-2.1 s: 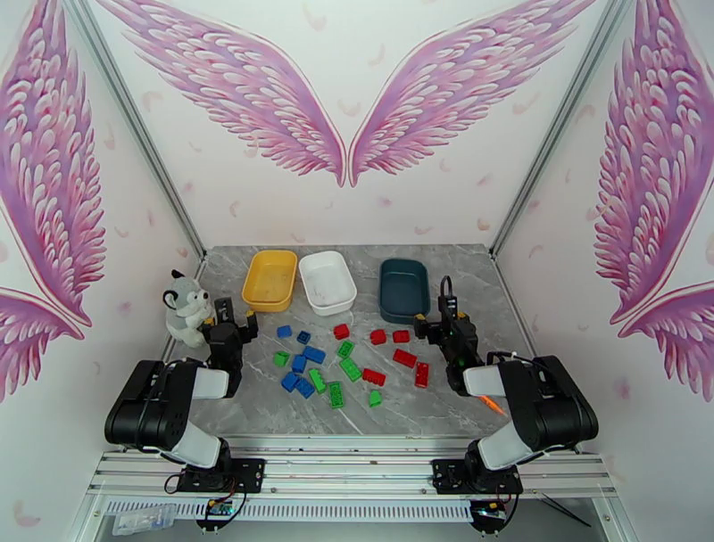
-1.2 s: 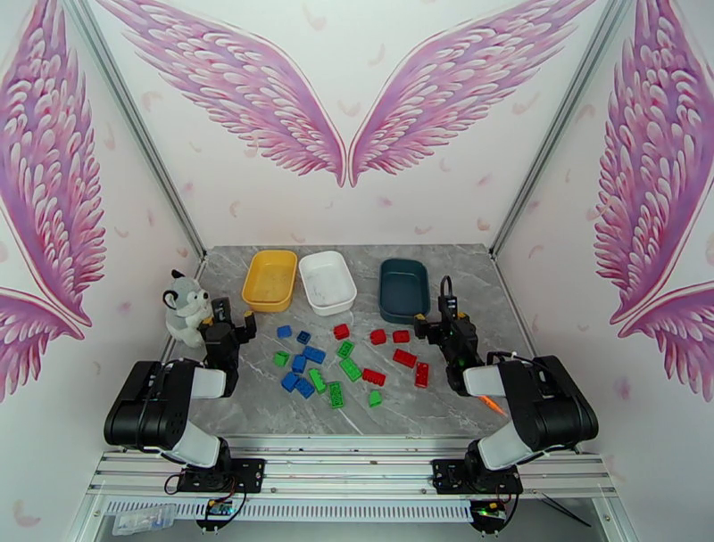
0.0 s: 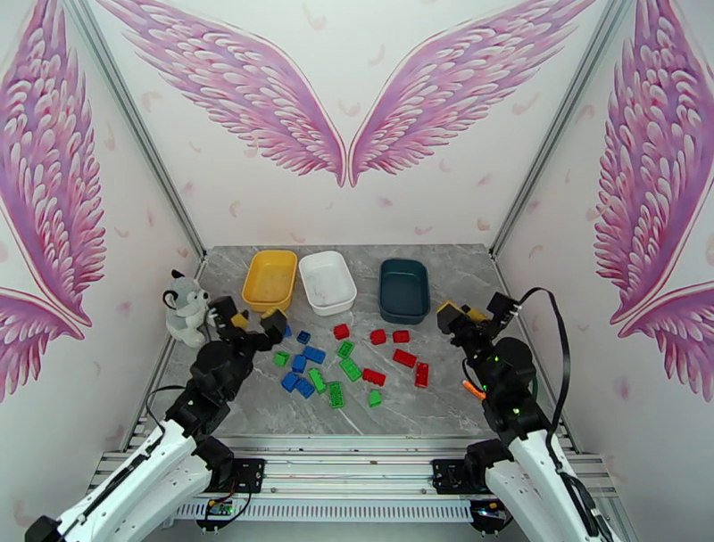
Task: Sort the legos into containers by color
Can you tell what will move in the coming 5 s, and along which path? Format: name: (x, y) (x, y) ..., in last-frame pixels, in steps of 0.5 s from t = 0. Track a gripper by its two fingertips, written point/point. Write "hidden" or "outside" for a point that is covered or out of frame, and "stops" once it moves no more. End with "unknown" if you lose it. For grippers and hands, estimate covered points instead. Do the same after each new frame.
small green lego brick: (375, 398) (375, 398) (375, 398) (375, 398) hidden hidden hidden hidden hidden hidden (396, 299)
left gripper: (236, 317)/(274, 310) (276, 361)/(313, 361) (273, 342)/(309, 341) (274, 335)/(307, 333) (278, 334)/(311, 330) (281, 332)/(314, 327) (289, 327)/(320, 323) (305, 321)/(335, 322) (314, 324)/(344, 331) (316, 324)/(344, 338) (317, 325)/(344, 344)
right gripper: (444, 306)/(474, 311) (395, 358)/(425, 357) (371, 360)/(399, 356) (371, 360)/(398, 357) (368, 383)/(394, 379) (365, 407)/(390, 402) (363, 410)/(385, 404) (370, 403)/(385, 398) (378, 379)/(393, 376) (383, 329)/(401, 326) (388, 287)/(409, 285)

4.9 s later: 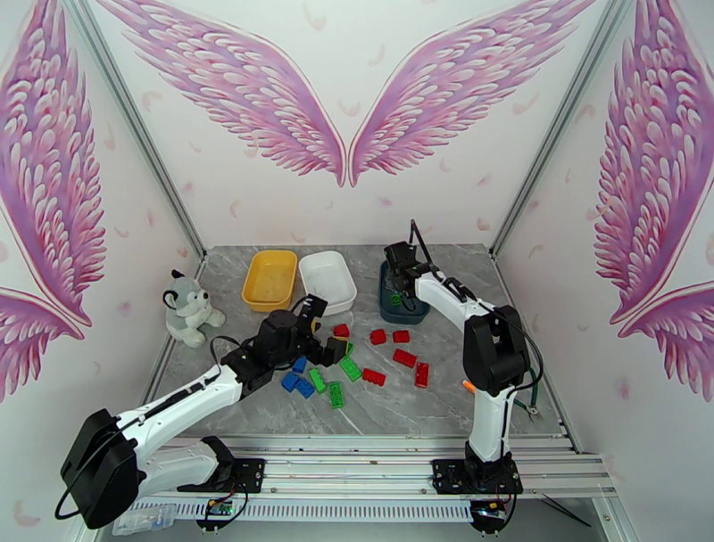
left gripper: (317, 325)/(344, 343) (320, 325)/(347, 345) (291, 330)/(325, 342) (263, 333)/(299, 336) (258, 337)/(292, 338) (258, 338)/(291, 338) (258, 338)/(291, 338) (259, 338)/(292, 339) (276, 340)/(308, 345) (316, 342)/(344, 356) (335, 339)/(361, 357)
right gripper: (388, 285)/(408, 283) (387, 297)/(412, 294) (355, 347)/(383, 345) (338, 398)/(364, 394) (326, 411)/(351, 404) (322, 412)/(346, 406) (321, 411)/(343, 406) (323, 408)/(341, 403) (337, 386)/(352, 382) (372, 334)/(386, 331) (394, 297)/(411, 295)

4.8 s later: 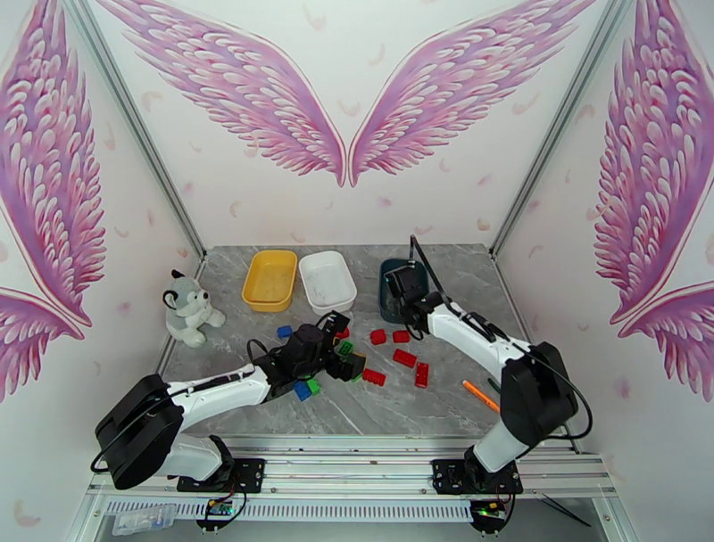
long red lego brick: (374, 377) (374, 377) (374, 377) hidden hidden hidden hidden hidden hidden (328, 298) (328, 298)
left gripper: (337, 340)/(363, 359) (331, 337)/(359, 354) (324, 334)/(355, 349) (311, 330)/(342, 341) (303, 329)/(334, 338) (302, 330)/(332, 339) (300, 331)/(329, 339) (295, 332)/(325, 338) (289, 332)/(319, 337) (301, 333)/(330, 340) (331, 334)/(359, 347)
right gripper: (395, 299)/(409, 297) (393, 295)/(413, 293) (380, 328)/(404, 326) (370, 379)/(394, 374) (368, 391)/(389, 385) (365, 378)/(383, 373) (362, 366)/(377, 361) (354, 342)/(371, 339) (344, 316)/(365, 313) (358, 321)/(382, 318) (395, 362)/(419, 360)

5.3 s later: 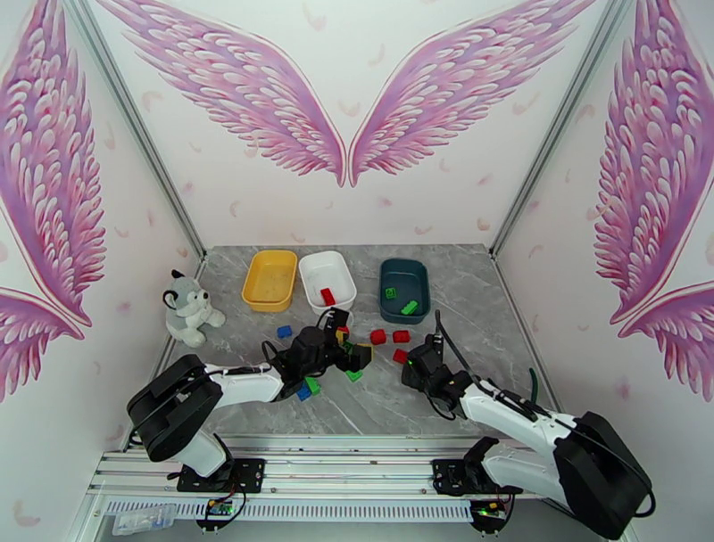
left gripper: (340, 335)/(368, 349) (341, 335)/(369, 349) (340, 331)/(368, 345) (322, 330)/(351, 340) (300, 330)/(330, 335) (292, 331)/(322, 333) (305, 333)/(334, 338) (318, 335)/(346, 343) (323, 334)/(351, 343) (321, 330)/(349, 338) (312, 328)/(340, 334)
right gripper: (406, 377)/(431, 377) (411, 380)/(427, 379) (409, 374)/(424, 374) (378, 346)/(393, 345) (341, 313)/(356, 311) (328, 301)/(345, 299) (354, 319)/(373, 317) (380, 338)/(402, 336) (374, 341)/(397, 339) (367, 338)/(390, 335) (369, 337)/(386, 335)

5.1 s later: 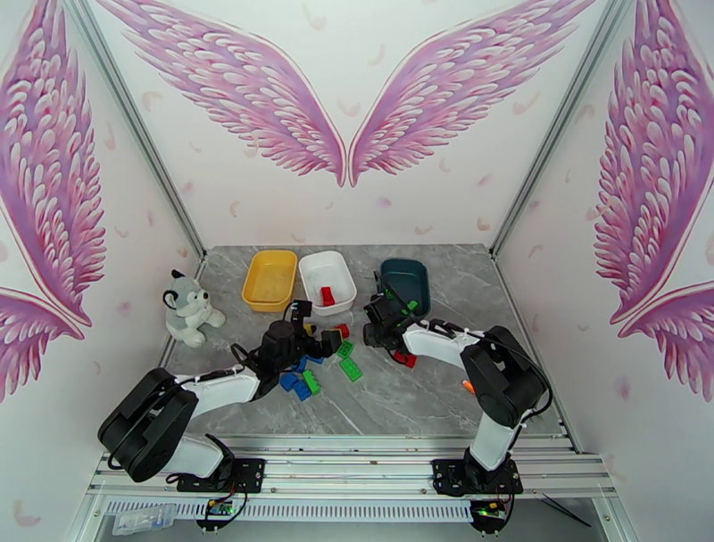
small red lego brick: (341, 331) (341, 331) (341, 331) (341, 331) (341, 331) hidden hidden hidden hidden hidden (324, 303)
left gripper: (310, 328)/(338, 333) (292, 332)/(321, 333) (293, 332)/(322, 334) (294, 332)/(323, 334) (297, 331)/(326, 333) (299, 328)/(328, 330) (296, 327)/(325, 329) (295, 330)/(324, 331) (292, 329)/(323, 330) (307, 332)/(337, 337) (323, 335)/(351, 344)
right gripper: (369, 337)/(385, 335) (334, 301)/(349, 299) (336, 311)/(354, 308) (339, 320)/(359, 318) (337, 329)/(359, 326) (332, 333)/(352, 330) (334, 331)/(350, 328) (332, 318)/(348, 315) (327, 296)/(343, 294) (354, 323)/(373, 322) (382, 350)/(403, 351)

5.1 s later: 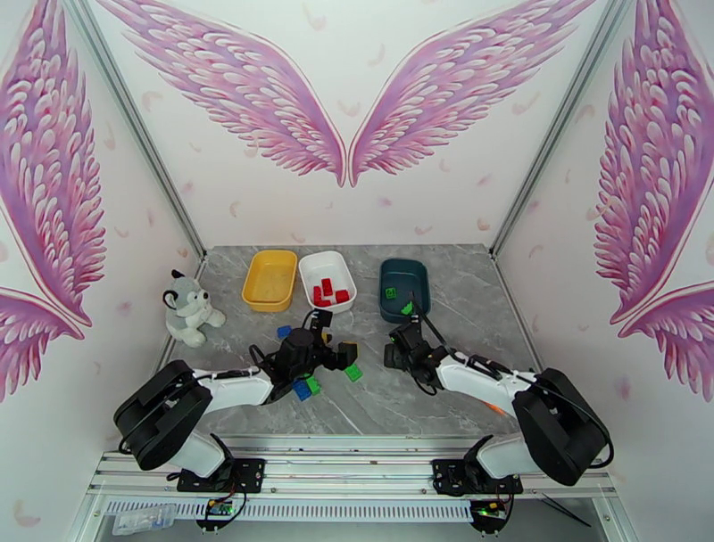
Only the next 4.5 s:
left gripper: (326, 336)/(354, 346) (329, 333)/(357, 343) (327, 331)/(356, 340) (315, 330)/(344, 335) (293, 330)/(323, 331) (286, 333)/(317, 334) (283, 337)/(314, 338) (288, 338)/(319, 341) (307, 331)/(336, 337) (310, 329)/(339, 335)
right gripper: (387, 356)/(409, 357) (387, 359)/(410, 361) (384, 356)/(402, 358) (368, 339)/(383, 341) (334, 301)/(351, 302) (324, 287)/(342, 288) (347, 313)/(367, 314) (370, 336)/(392, 337) (384, 339)/(407, 340) (389, 335)/(408, 337)

